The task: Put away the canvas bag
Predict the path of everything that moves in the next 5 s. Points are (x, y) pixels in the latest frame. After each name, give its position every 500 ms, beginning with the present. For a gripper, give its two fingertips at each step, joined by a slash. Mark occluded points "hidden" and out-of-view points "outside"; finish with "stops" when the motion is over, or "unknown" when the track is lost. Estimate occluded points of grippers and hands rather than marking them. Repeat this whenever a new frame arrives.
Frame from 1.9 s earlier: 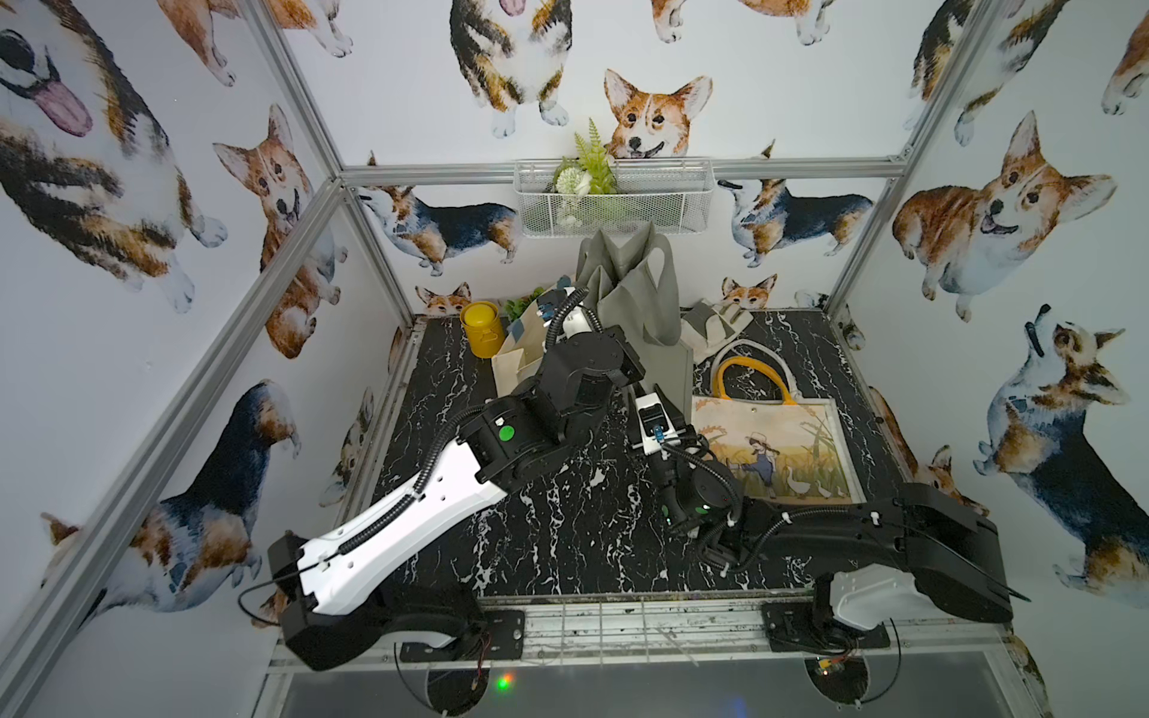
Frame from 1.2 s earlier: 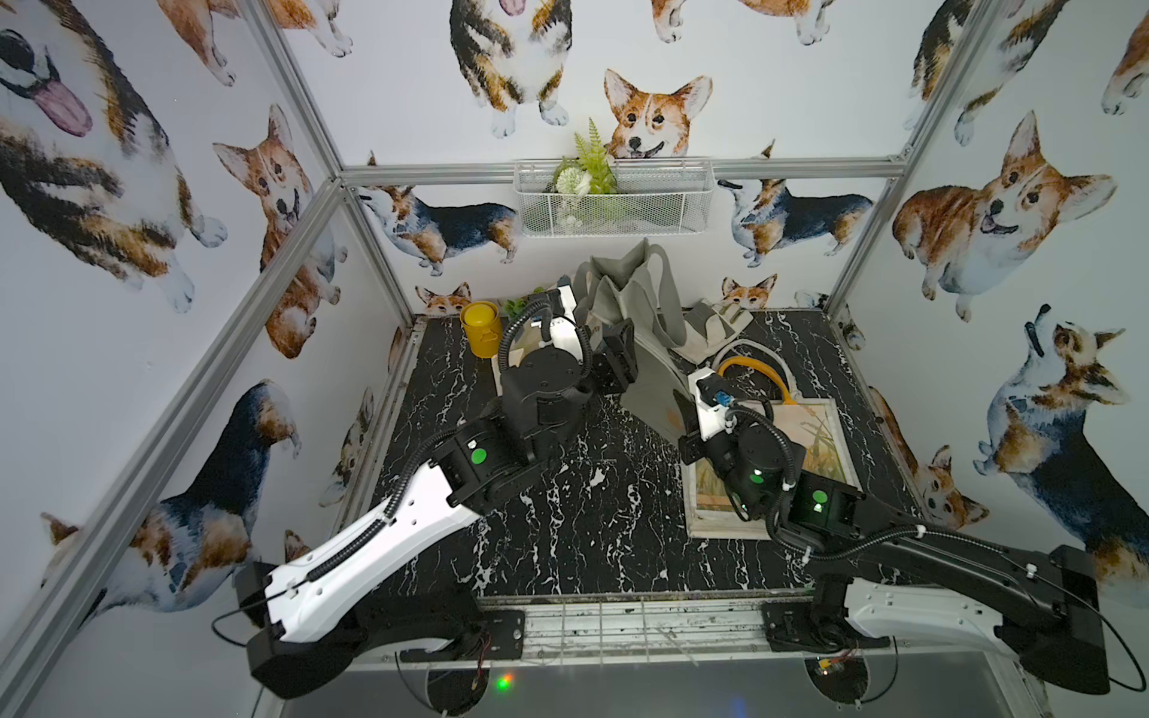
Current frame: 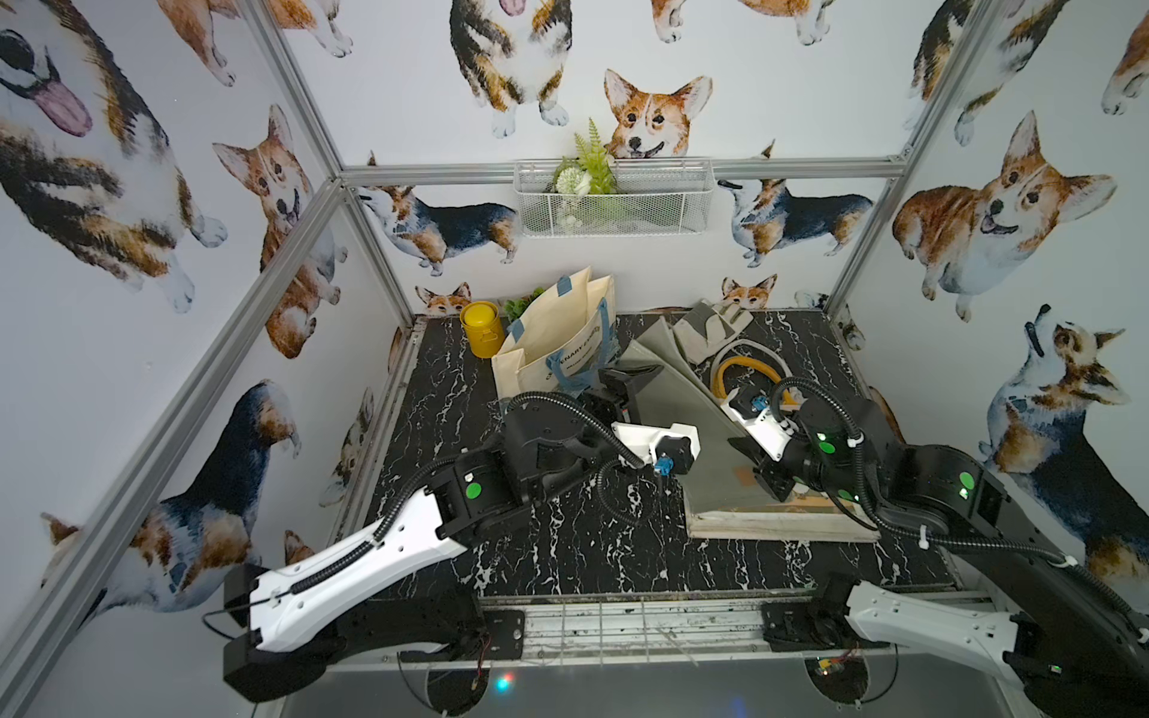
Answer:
grey canvas bag: (697, 422) (715, 467) (709, 468) (689, 465) (685, 460) (690, 474) (696, 485) (689, 481) (668, 466) (669, 461) (671, 471)
robot's left gripper: (662, 369)/(674, 428) (678, 404)/(675, 461) (675, 446)/(675, 447) (657, 426)/(657, 428) (642, 424)/(643, 427) (669, 431)/(672, 486) (691, 436)/(693, 491) (678, 459)/(679, 462) (658, 435)/(659, 437) (660, 431)/(661, 433) (705, 421)/(712, 479)
robot's right gripper: (734, 440)/(736, 437) (747, 465)/(747, 462) (752, 475)/(753, 472) (743, 497)/(752, 469) (752, 479)/(753, 476) (757, 483)/(758, 480) (753, 491)/(754, 488) (743, 502)/(747, 483) (711, 498)/(721, 465) (731, 468)/(732, 466) (742, 477)/(743, 476)

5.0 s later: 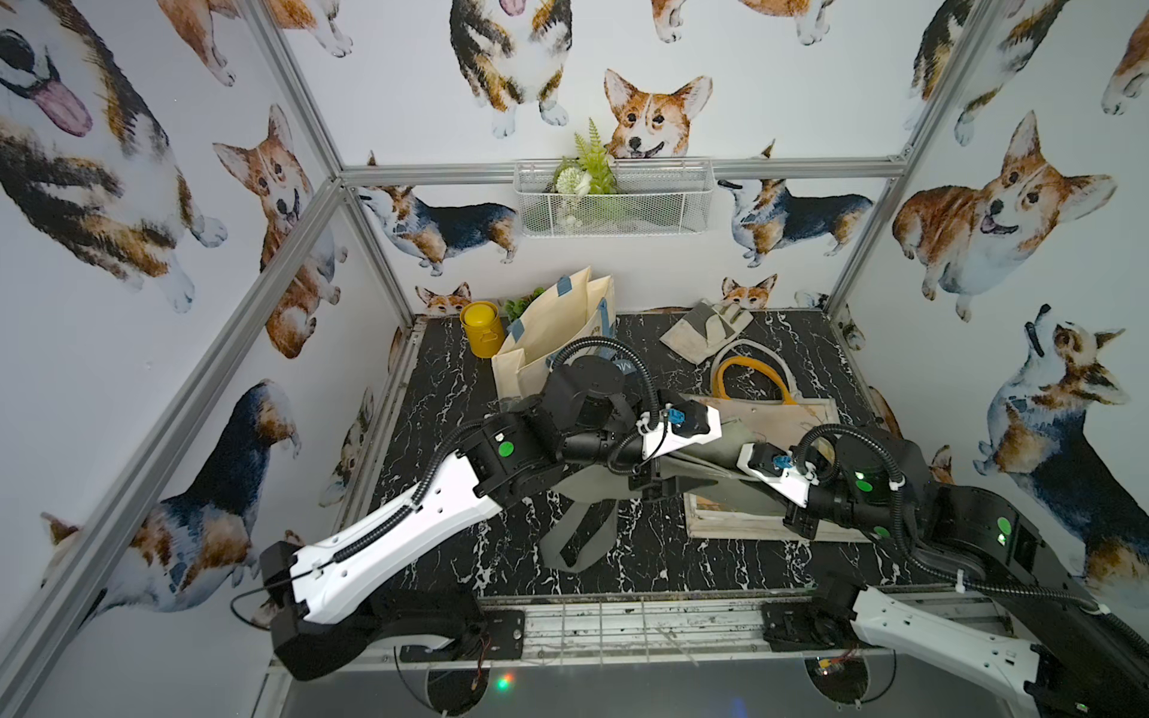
grey canvas bag: (671, 472) (673, 486) (681, 470) (685, 456) (691, 431) (688, 434) (684, 443) (679, 458) (668, 463) (679, 429) (717, 395)
robot's left gripper: (708, 421)/(714, 480) (723, 452)/(723, 457) (708, 437)/(708, 441) (691, 419)/(692, 423) (629, 371)/(654, 390) (597, 421)/(616, 404) (602, 446)/(608, 408) (612, 447)/(614, 407) (607, 442)/(606, 404) (627, 394)/(627, 387) (681, 341)/(682, 340)
robot's right gripper: (742, 478)/(743, 477) (750, 494)/(757, 472) (756, 506)/(771, 476) (770, 478)/(771, 475) (773, 453)/(775, 451) (774, 458)/(776, 456) (764, 458)/(766, 456) (755, 474)/(756, 472) (756, 483)/(757, 481) (763, 457)/(764, 454) (782, 478)/(798, 445)

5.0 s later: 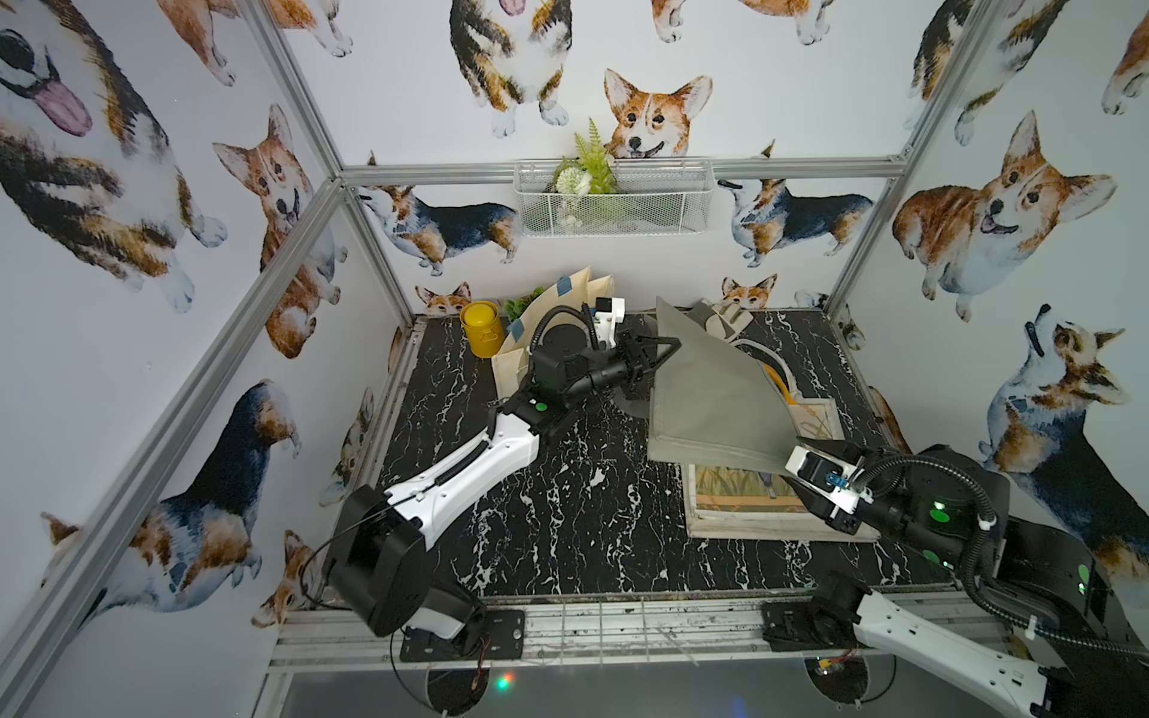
grey canvas bag: (715, 395) (747, 389) (786, 392) (779, 421) (762, 440) (754, 447) (754, 447) (741, 437) (732, 431) stops
printed tote bag with yellow handles: (768, 456) (768, 456) (768, 456) (768, 456) (768, 456) (768, 456) (768, 456) (755, 448) (747, 443) stops
robot's left gripper: (678, 344)/(678, 343) (732, 325)/(732, 325) (789, 357)/(790, 356) (745, 397)/(746, 397) (720, 420)/(721, 419) (689, 433)/(719, 421) (654, 406)/(696, 423) (500, 376)/(551, 385) (479, 366)/(526, 374) (497, 319)/(535, 329) (521, 318)/(551, 325)
robot's right gripper: (782, 473)/(798, 441) (794, 505)/(820, 462) (824, 476)/(865, 447) (801, 477)/(841, 451) (779, 472)/(820, 454) (761, 465)/(799, 458) (740, 471)/(774, 476) (723, 480)/(753, 484) (699, 456)/(731, 456) (680, 418)/(711, 417) (629, 382)/(652, 380)

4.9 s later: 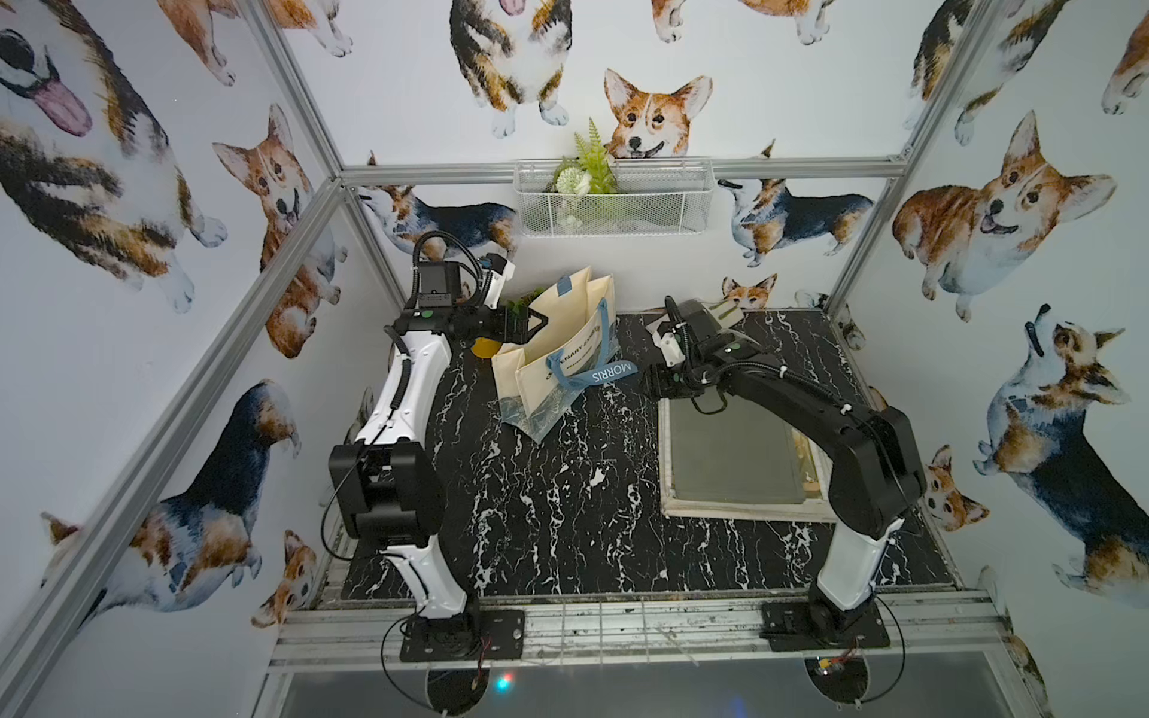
cream tote bag with blue handles: (558, 354) (559, 359) (561, 363) (567, 373) (587, 389) (612, 398) (624, 409) stops
robot's left gripper: (515, 313)/(546, 320) (540, 325)/(569, 336) (551, 331)/(579, 349) (562, 348)/(563, 350) (566, 383)/(567, 385) (582, 397)/(582, 399) (588, 402)/(588, 405) (593, 398)/(593, 401) (594, 371)/(596, 393) (603, 356)/(609, 390) (666, 348)/(668, 381)
robot's right gripper: (640, 389)/(664, 387) (609, 365)/(630, 363) (607, 358)/(628, 355) (652, 367)/(673, 363) (671, 387)/(689, 369) (693, 382)/(709, 351) (697, 393)/(710, 348) (693, 409)/(699, 371) (697, 386)/(697, 384) stops

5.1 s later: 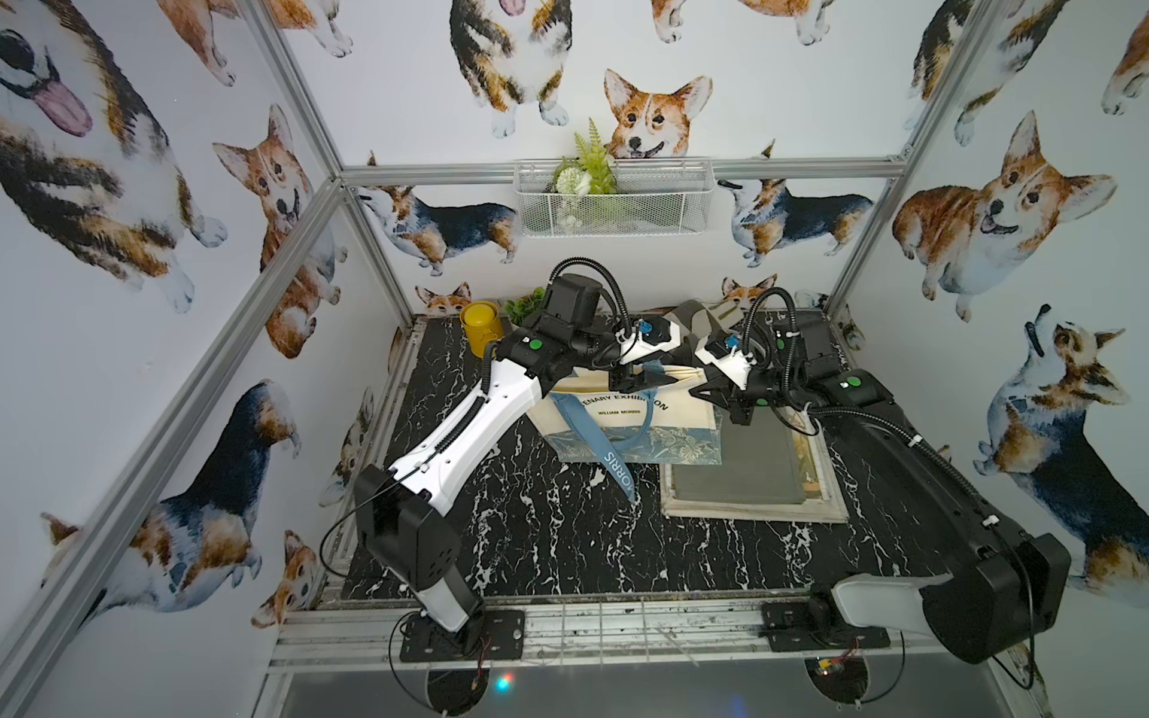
cream tote bag with blue handles: (630, 416) (630, 418) (630, 420) (629, 421) (627, 415) (625, 406) (615, 375) (650, 346) (671, 354) (681, 372) (674, 382)
robot's left gripper: (674, 347)/(676, 380) (678, 357)/(679, 387) (681, 373)/(683, 408) (678, 354)/(683, 395) (680, 385)/(680, 386) (655, 361)/(655, 364) (622, 314)/(623, 317) (610, 299)/(620, 325) (603, 303)/(621, 343) (657, 312)/(665, 364) (666, 334)/(667, 361)
robot's right gripper: (692, 390)/(692, 389) (692, 390)/(693, 388) (691, 389)/(692, 388) (691, 398)/(691, 396) (691, 397)/(693, 390) (680, 414)/(689, 392) (684, 399)/(686, 393) (712, 364)/(714, 362) (734, 365)/(736, 363) (724, 374)/(725, 372) (726, 377)/(727, 375)

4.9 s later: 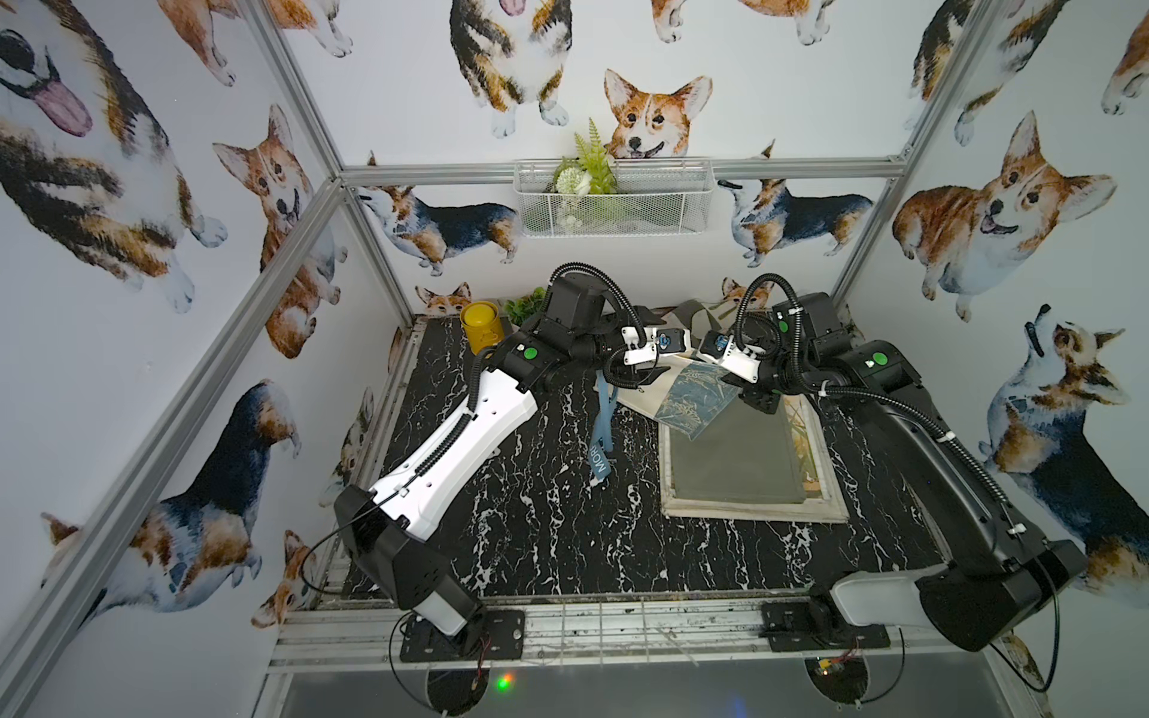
cream tote bag with blue handles: (677, 382) (664, 378) (663, 346) (667, 333) (669, 342) (669, 349) (679, 354) (690, 365) (691, 371) (681, 364) (672, 357)
robot's left gripper: (665, 326)/(668, 366) (653, 348)/(653, 350) (625, 318)/(625, 320) (612, 317)/(613, 320) (611, 323)/(611, 325) (609, 323)/(609, 325) (607, 304)/(618, 337) (640, 307)/(647, 354) (658, 337)/(658, 340) (624, 304)/(624, 307) (614, 303)/(615, 306)
robot's right gripper: (725, 379)/(726, 376) (711, 386)/(720, 361) (701, 378)/(716, 349) (714, 357)/(743, 314) (719, 360)/(748, 316) (714, 360)/(723, 341) (725, 356)/(726, 355) (739, 368)/(740, 366) (735, 376)/(738, 370) (726, 398)/(739, 372) (738, 380)/(739, 378)

